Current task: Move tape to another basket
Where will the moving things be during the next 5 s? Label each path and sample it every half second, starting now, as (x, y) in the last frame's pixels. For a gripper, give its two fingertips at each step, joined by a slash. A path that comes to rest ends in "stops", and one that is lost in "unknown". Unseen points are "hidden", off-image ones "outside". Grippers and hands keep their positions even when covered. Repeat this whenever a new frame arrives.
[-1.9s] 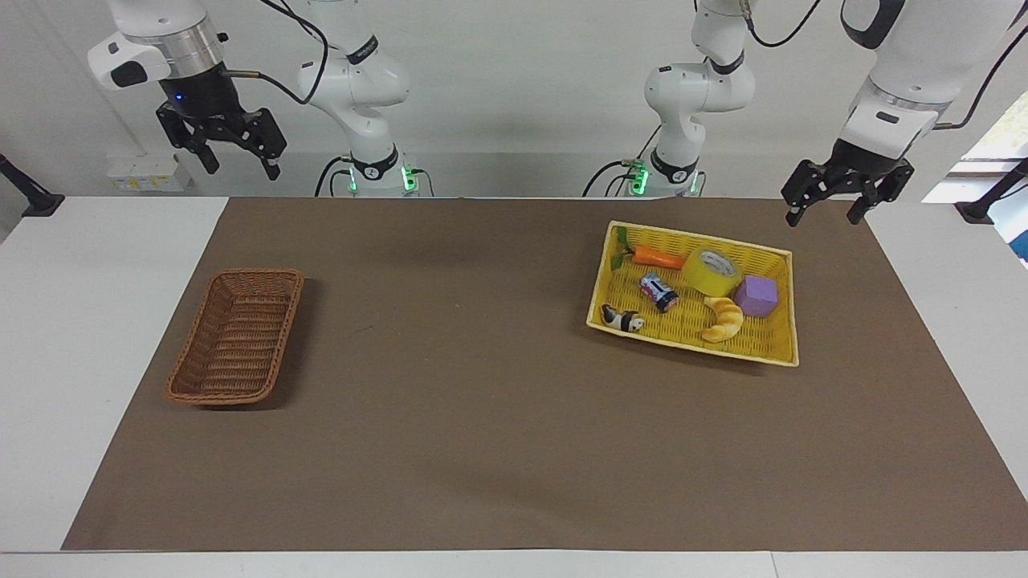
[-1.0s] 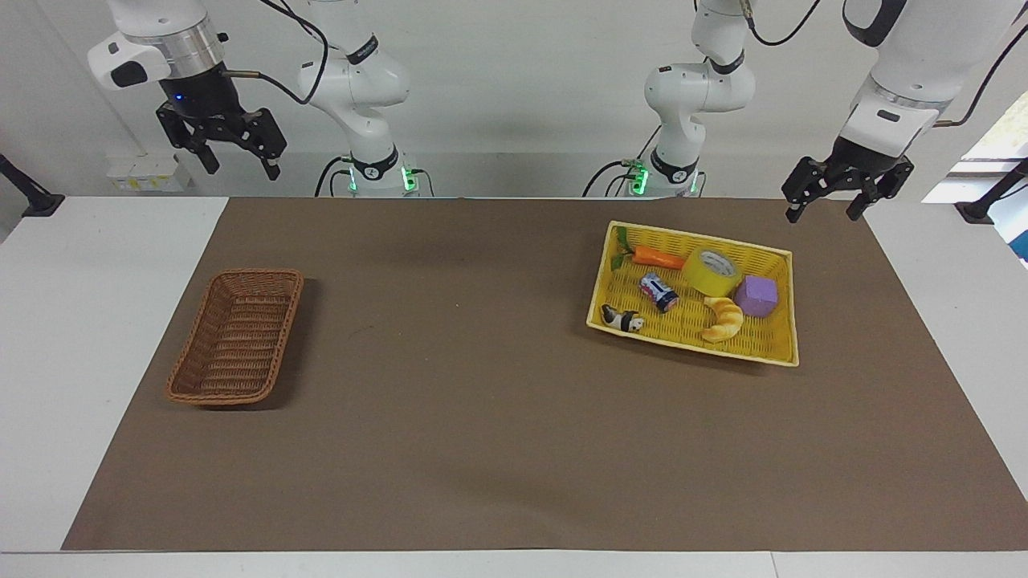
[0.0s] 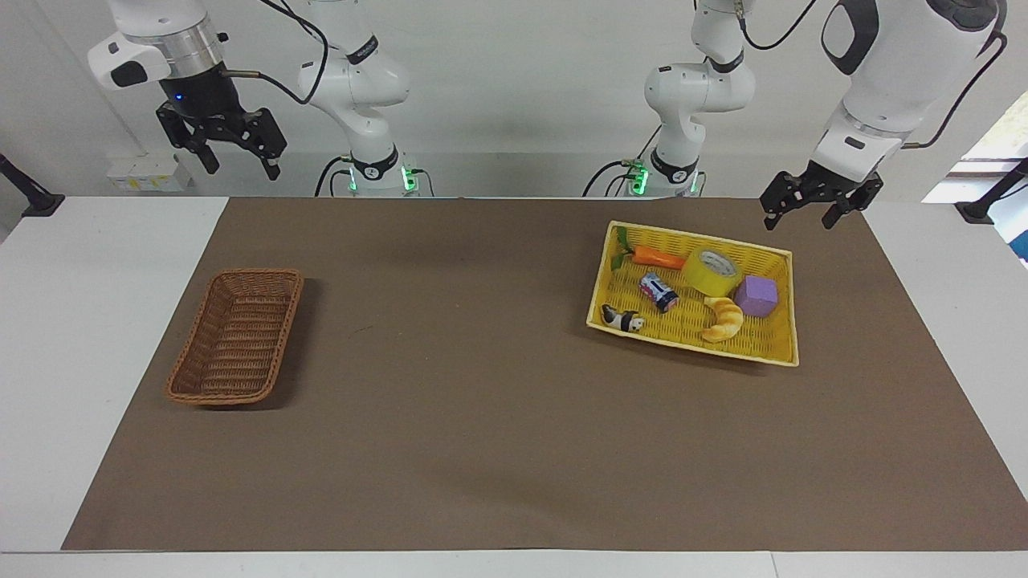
yellow tape roll: (712, 271) (712, 271) (712, 271) (712, 271) (712, 271) (711, 271) (706, 271) (701, 270) (724, 253) (717, 246) (620, 231)
robot's left gripper: (770, 226)/(824, 225) (741, 226)/(791, 226) (732, 235)/(779, 235) (725, 249)/(768, 248) (741, 253)/(783, 254) (716, 265)/(751, 267) (712, 273)/(727, 274) (713, 274)/(721, 274) (737, 259)/(746, 261) (737, 252)/(747, 254) (636, 237)/(647, 238)
robot's right gripper: (216, 170)/(273, 176) (216, 170)/(273, 176) (216, 170)/(273, 176) (216, 170)/(273, 176) (216, 170)/(273, 176) (216, 170)/(273, 176) (214, 170)/(271, 176) (215, 170)/(273, 176) (229, 171)/(285, 175) (298, 180)/(353, 170) (398, 189)/(447, 166)

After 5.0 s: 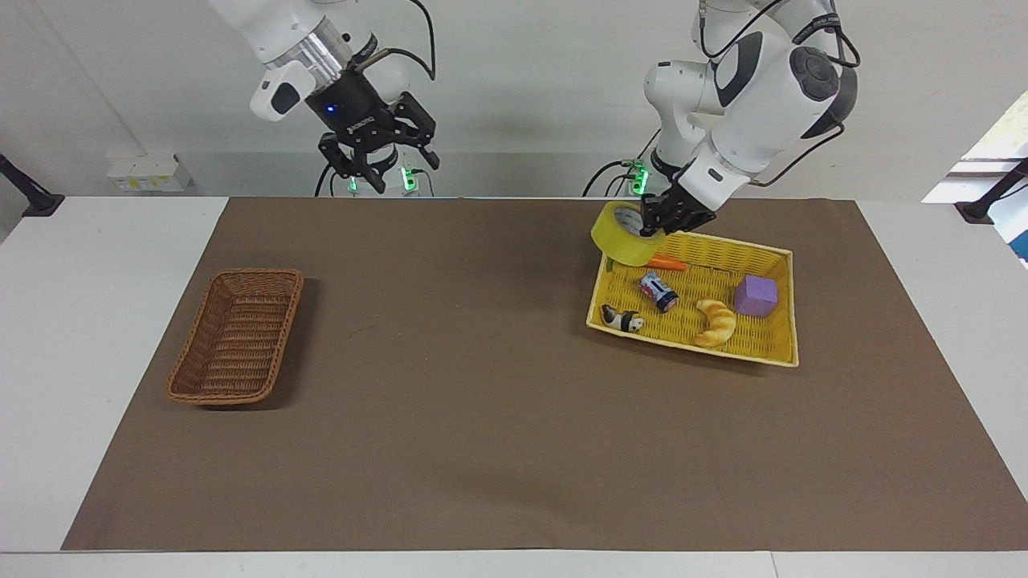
yellow tape roll: (626, 233) (558, 214) (515, 203) (491, 196) (477, 197) (458, 199) (348, 205) (278, 274) (258, 293) (247, 309) (247, 317)
robot's left gripper: (645, 239)/(656, 240) (574, 222)/(584, 224) (529, 211)/(539, 215) (507, 206)/(517, 211) (497, 200)/(517, 210) (511, 200)/(550, 218) (600, 240)/(633, 246) (700, 271)/(731, 271) (771, 274)/(821, 276) (812, 228)/(867, 228) (806, 212)/(859, 210)
robot's right gripper: (386, 189)/(436, 166) (462, 200)/(508, 171) (463, 207)/(508, 176) (464, 209)/(498, 183) (475, 201)/(480, 197) (456, 203)/(456, 203) (351, 212)/(351, 212) (279, 281)/(279, 281) (254, 301)/(254, 301) (246, 319)/(246, 319) (248, 323)/(252, 321)

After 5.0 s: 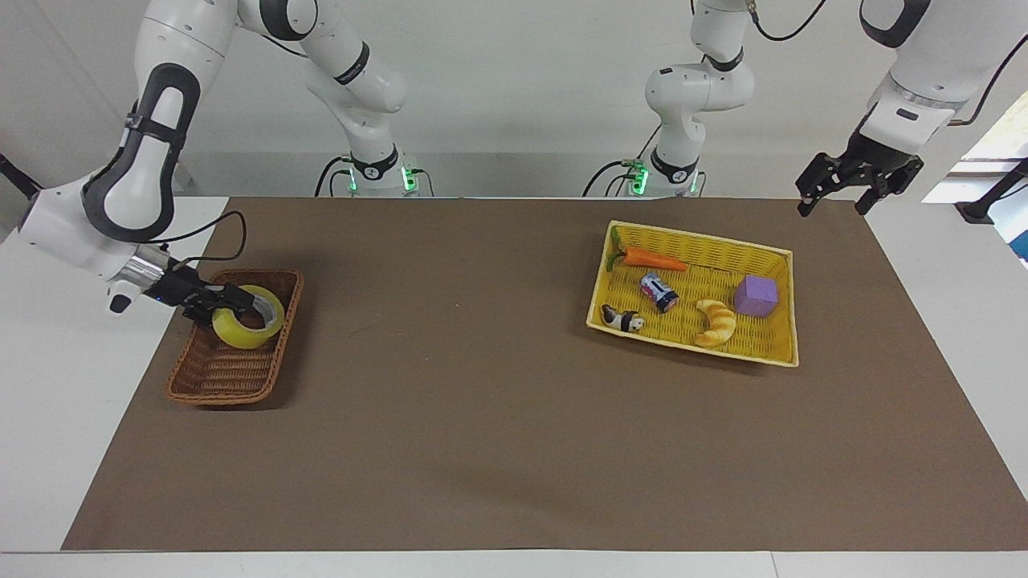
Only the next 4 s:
robot's right gripper: (249, 323)/(251, 322) (229, 328)/(254, 315) (191, 344)/(225, 327) (169, 347)/(222, 335) (214, 301)/(268, 298) (254, 245)/(309, 249) (235, 195)/(293, 199) (230, 176)/(287, 181) (228, 171)/(286, 176)

